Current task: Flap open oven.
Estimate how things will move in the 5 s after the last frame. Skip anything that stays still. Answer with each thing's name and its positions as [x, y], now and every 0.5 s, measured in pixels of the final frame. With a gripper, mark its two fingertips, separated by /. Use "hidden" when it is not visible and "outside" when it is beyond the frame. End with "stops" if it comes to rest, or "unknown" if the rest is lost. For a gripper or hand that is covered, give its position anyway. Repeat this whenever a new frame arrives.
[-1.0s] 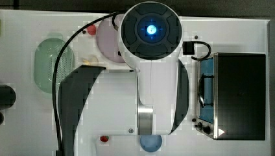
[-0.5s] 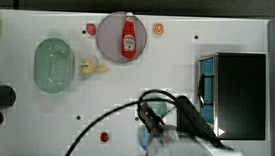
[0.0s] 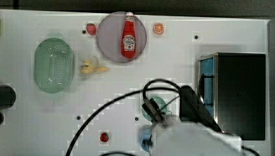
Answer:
blue oven door with black handle: [207, 90] [207, 90] [207, 90] [207, 90] [207, 90] [207, 90] [207, 90] [203, 90] [193, 90] [188, 89] [183, 89]
gripper: [165, 128]/[155, 112] [168, 124]/[162, 116] [213, 119]/[204, 113] [227, 99]/[218, 97] [219, 96]/[211, 95] [216, 90]/[208, 89] [213, 91]/[206, 91] [210, 92]/[202, 92] [190, 89]/[184, 90] [172, 92]/[166, 92] [169, 90]/[163, 91]

